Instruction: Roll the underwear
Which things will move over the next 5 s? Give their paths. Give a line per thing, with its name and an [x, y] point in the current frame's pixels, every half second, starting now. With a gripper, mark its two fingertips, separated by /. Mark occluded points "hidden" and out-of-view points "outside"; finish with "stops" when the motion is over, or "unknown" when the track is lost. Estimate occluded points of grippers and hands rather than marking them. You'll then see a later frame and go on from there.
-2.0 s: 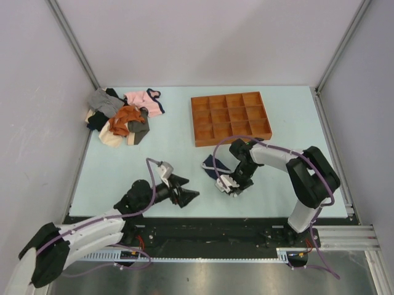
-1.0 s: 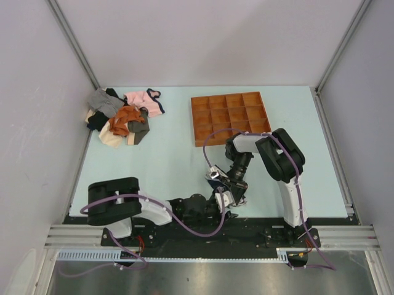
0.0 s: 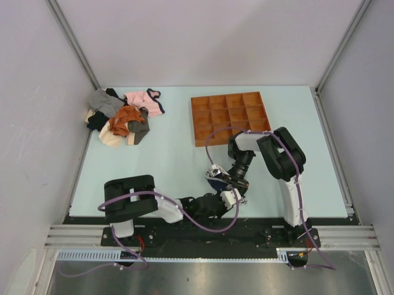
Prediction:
robot's left gripper: [234, 204]/[234, 204] [227, 202]/[227, 202] [225, 200]/[225, 200] [225, 199]/[225, 199] [216, 195]/[219, 196] [213, 200]/[219, 214] [226, 196]/[233, 213] [231, 204]/[231, 206] [229, 202]/[229, 202] [229, 200]/[229, 200] [224, 198]/[227, 199]
robot's right gripper: [236, 203]/[235, 202] [237, 177]/[235, 174] [239, 203]/[233, 195] [236, 204]/[230, 196] [233, 198]/[232, 196] [235, 202]/[234, 201] [238, 206]/[237, 205] [238, 205]/[238, 204] [245, 184]/[243, 178] [241, 206]/[233, 194] [235, 198]/[232, 194]

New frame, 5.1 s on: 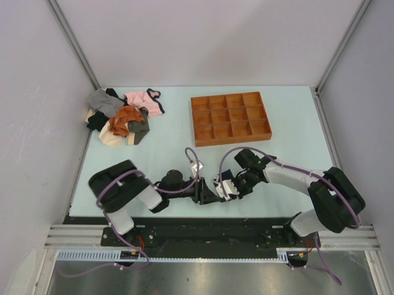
navy underwear with white trim: [227, 184] [228, 192] [233, 192] [234, 190] [232, 189] [231, 191] stops
robot's left gripper: [216, 196]/[220, 198] [216, 198]/[221, 213] [228, 198]/[232, 213] [231, 201]/[232, 201] [233, 198]/[233, 199] [231, 196]/[233, 198] [212, 186]/[219, 197] [224, 195]/[228, 210] [227, 200]/[227, 202] [225, 198]/[225, 198] [227, 197]/[227, 197]
robot's right gripper: [234, 196]/[233, 194] [235, 203]/[234, 201] [237, 202]/[236, 201] [241, 196]/[239, 192] [245, 196]/[239, 182] [241, 199]/[237, 191] [238, 199]/[236, 196] [236, 201]/[235, 199] [236, 201]/[235, 200] [241, 186]/[239, 180] [237, 191]/[234, 180]

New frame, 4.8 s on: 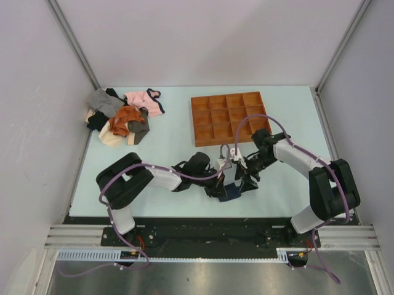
navy underwear with white trim: [230, 192] [230, 192] [230, 192] [229, 193] [228, 193] [229, 193] [232, 183] [249, 148] [263, 120] [259, 125] [259, 125]
robot's left gripper: [227, 197]/[227, 197] [227, 196]/[227, 196] [227, 196]/[227, 196] [226, 195]/[226, 195] [225, 195]/[226, 195] [223, 192]/[225, 194] [204, 170]/[213, 177] [172, 157]/[188, 165] [153, 151]/[173, 159] stops
robot's right gripper: [239, 192]/[235, 180] [234, 192]/[233, 180] [231, 190]/[229, 183] [230, 191]/[229, 187] [234, 195]/[232, 190] [234, 194]/[234, 194] [237, 187]/[237, 187] [257, 140]/[257, 140] [268, 125]/[268, 124] [263, 130]/[264, 129] [260, 130]/[261, 129]

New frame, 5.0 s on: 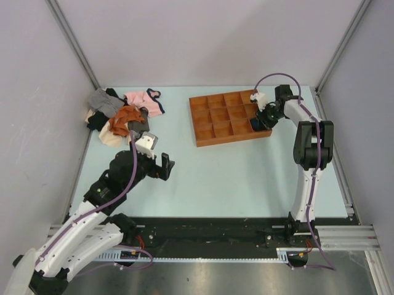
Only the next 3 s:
robot's left gripper: [153, 153]/[173, 161] [153, 153]/[173, 162] [153, 153]/[173, 161] [153, 153]/[173, 162] [153, 153]/[173, 161] [142, 148]/[162, 152] [141, 151]/[160, 157]
robot's right gripper: [259, 130]/[261, 128] [259, 128]/[265, 122] [255, 127]/[256, 126] [260, 131]/[261, 131] [259, 121]/[263, 118] [276, 115]/[293, 106] [283, 118]/[303, 116]

